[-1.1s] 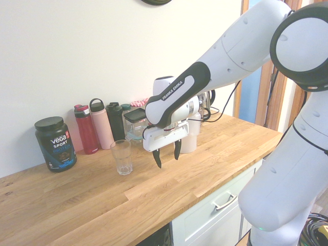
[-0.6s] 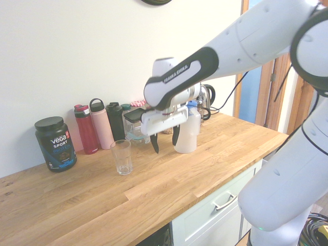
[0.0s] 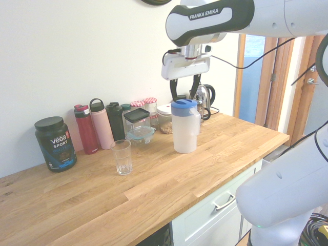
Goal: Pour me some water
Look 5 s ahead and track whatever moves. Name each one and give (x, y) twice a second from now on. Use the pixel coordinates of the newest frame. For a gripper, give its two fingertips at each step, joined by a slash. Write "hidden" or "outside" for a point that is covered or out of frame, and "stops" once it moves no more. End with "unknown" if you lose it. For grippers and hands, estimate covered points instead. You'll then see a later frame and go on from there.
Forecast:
translucent pitcher with blue lid: (185, 127) (185, 127) (185, 127) (185, 127) (185, 127) (185, 127) (182, 127) (180, 122) (170, 112) (156, 117) (154, 125)
robot gripper: (175, 101)/(192, 99) (186, 105)/(202, 100) (188, 116)/(203, 112) (187, 124)/(201, 119) (189, 125)/(200, 121) (192, 124)/(197, 121) (192, 124)/(196, 121) (189, 115)/(193, 113) (181, 103)/(185, 102) (169, 105)/(172, 103) (162, 110)/(164, 108)

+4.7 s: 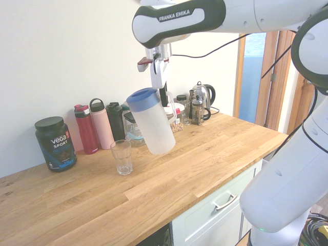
translucent pitcher with blue lid: (152, 120) (155, 128) (154, 130) (152, 132) (151, 134) (150, 133) (153, 124) (167, 117) (179, 118) (183, 118) (188, 121)
robot gripper: (165, 107)/(167, 105) (161, 112)/(163, 110) (158, 114)/(159, 112) (154, 116)/(155, 114) (151, 117)/(152, 115) (150, 116)/(152, 114) (159, 106)/(161, 104) (179, 100)/(181, 99) (193, 107)/(196, 105) (196, 110)/(200, 108) (200, 115)/(204, 112)

